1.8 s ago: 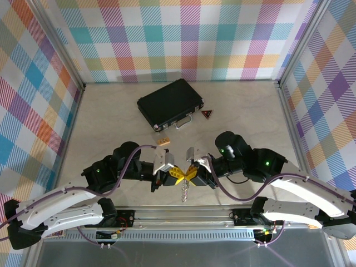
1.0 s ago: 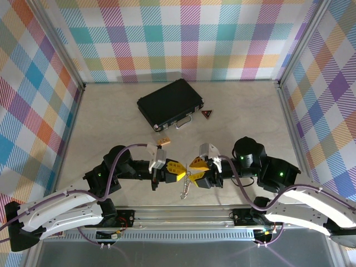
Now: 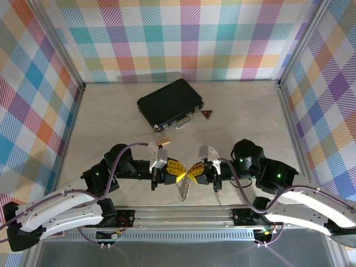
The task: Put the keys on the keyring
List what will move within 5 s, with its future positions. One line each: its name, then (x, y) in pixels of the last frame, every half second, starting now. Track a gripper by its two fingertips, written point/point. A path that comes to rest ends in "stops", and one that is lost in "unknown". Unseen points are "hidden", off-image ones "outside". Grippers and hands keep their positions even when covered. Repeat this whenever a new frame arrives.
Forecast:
robot's left gripper: (185, 170)/(185, 174) (182, 168)/(183, 176) (184, 170)/(185, 176) (185, 176)/(185, 176) (183, 173)/(183, 174) (183, 172)/(183, 173) (181, 173)/(181, 174) (181, 173)/(181, 174) (180, 172)/(180, 176) (179, 173)/(179, 177) (181, 174)/(181, 181)

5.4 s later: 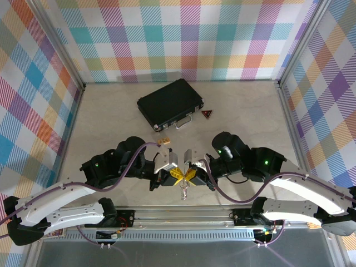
robot's left gripper: (183, 176)/(183, 178) (184, 177)/(184, 177) (186, 172)/(186, 172) (187, 170)/(187, 174) (186, 173)/(186, 174) (187, 170)/(187, 170) (189, 169)/(189, 169) (189, 170)/(189, 170) (182, 164)/(183, 173) (182, 168)/(183, 175) (182, 172)/(183, 173)
robot's right gripper: (186, 179)/(186, 179) (186, 179)/(186, 179) (187, 176)/(187, 174) (188, 174)/(188, 174) (186, 176)/(186, 176) (188, 176)/(188, 170) (190, 174)/(190, 170) (190, 172)/(190, 172) (187, 171)/(187, 171) (186, 175)/(186, 175) (185, 175)/(185, 175)

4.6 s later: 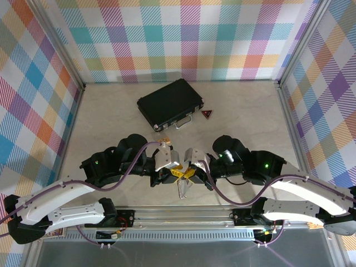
robot's left gripper: (182, 168)/(183, 175) (182, 173)/(182, 173) (187, 173)/(187, 174) (188, 173)/(188, 173) (184, 174)/(184, 174) (185, 172)/(185, 172) stops

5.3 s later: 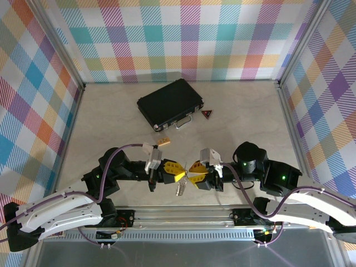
metal keyring holder with rings: (182, 179) (185, 180) (183, 180) (183, 180) (183, 182) (184, 183) (183, 184) (182, 186) (182, 187) (184, 186) (185, 185)
robot's left gripper: (185, 171)/(185, 171) (184, 170)/(184, 171) (185, 170)/(184, 170) (184, 170)/(184, 170) (185, 171)/(185, 171) (184, 174)/(184, 175) (182, 177)/(182, 177) (182, 177)/(182, 178) (182, 178)/(182, 179) stops
robot's right gripper: (189, 179)/(189, 172) (187, 183)/(188, 174) (185, 181)/(185, 175) (187, 177)/(187, 177) (188, 177)/(188, 177) (189, 177)/(189, 176) (188, 178)/(188, 178) (186, 180)/(186, 180) (187, 181)/(187, 180) stops

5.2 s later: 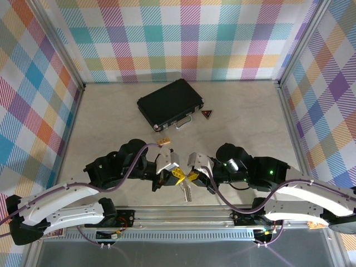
metal keyring holder with rings: (186, 185) (177, 172) (174, 158) (178, 146) (176, 142) (174, 145) (174, 151) (174, 157) (176, 160) stops
key with black tag: (189, 181) (183, 169) hidden hidden hidden hidden hidden (185, 166) (188, 174) (188, 175) (189, 182)
robot's left gripper: (184, 177)/(184, 177) (175, 163)/(180, 176) (163, 152)/(175, 172) (160, 152)/(174, 168) (156, 150)/(171, 166) (151, 147)/(167, 162) (150, 148)/(166, 162) (152, 148)/(169, 163) (154, 148)/(171, 163) (156, 149)/(173, 163) (156, 148)/(174, 160)
robot's right gripper: (189, 178)/(189, 177) (181, 164)/(181, 164) (177, 145)/(177, 145) (176, 133)/(176, 133) (173, 132)/(173, 132) (172, 136)/(172, 136) (178, 149)/(178, 149) (183, 162)/(184, 162) (186, 170)/(186, 170) (185, 170)/(186, 170) (188, 170)/(193, 169)

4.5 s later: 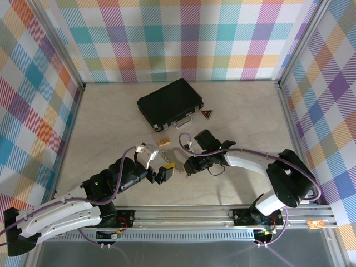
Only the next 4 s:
key with black tag: (188, 175) (189, 182) stops
robot's left gripper: (156, 149)/(173, 163) (156, 148)/(174, 160) (141, 139)/(162, 144) (119, 135)/(141, 133) (107, 135)/(128, 131) (106, 136)/(126, 132) (107, 134)/(127, 131) stops
robot's right gripper: (185, 170)/(186, 170) (188, 170)/(193, 168) (202, 148)/(219, 142) (227, 138)/(248, 138) (245, 135)/(266, 140) (242, 135)/(262, 138) (239, 128)/(258, 129) stops

